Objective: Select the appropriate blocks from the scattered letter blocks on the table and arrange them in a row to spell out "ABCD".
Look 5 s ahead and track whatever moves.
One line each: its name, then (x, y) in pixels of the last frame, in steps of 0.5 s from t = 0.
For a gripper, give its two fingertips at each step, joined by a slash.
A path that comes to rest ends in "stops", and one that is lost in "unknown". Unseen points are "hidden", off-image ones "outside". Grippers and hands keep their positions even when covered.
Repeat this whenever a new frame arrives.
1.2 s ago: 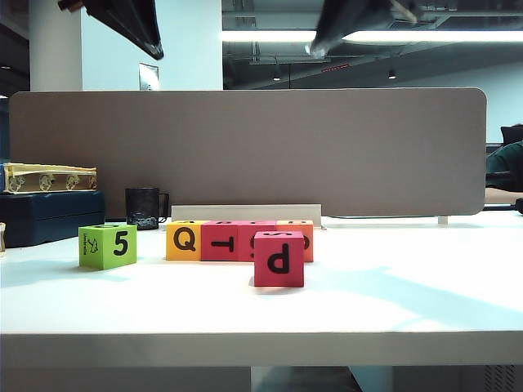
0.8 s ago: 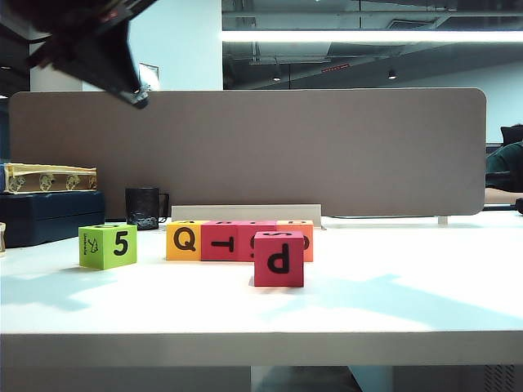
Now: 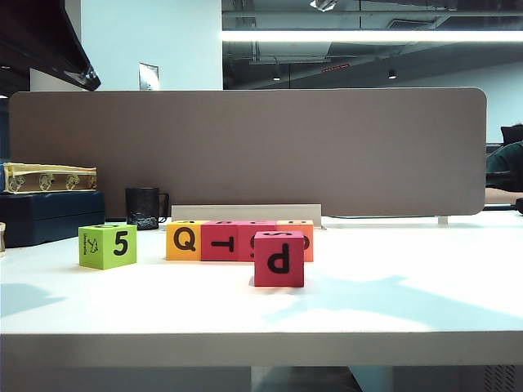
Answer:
robot's left gripper: (96, 87)/(97, 87) (96, 87)/(97, 87) (88, 92)/(89, 91) (55, 92)/(56, 92) outside outside outside stops
robot's right gripper: (320, 8)/(320, 8) (320, 8)/(320, 8) (320, 8)/(320, 8) (320, 8)/(320, 8) (320, 8)/(320, 8) (319, 8)/(320, 8) (319, 8)/(320, 8) (319, 8)/(320, 8) (320, 8)/(320, 8) outside outside

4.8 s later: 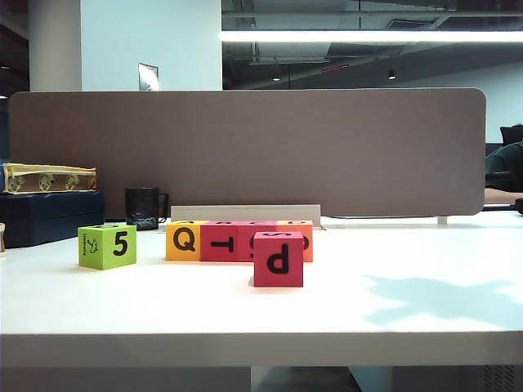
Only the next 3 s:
robot's right gripper: outside (510, 16)/(511, 16) outside outside outside outside outside

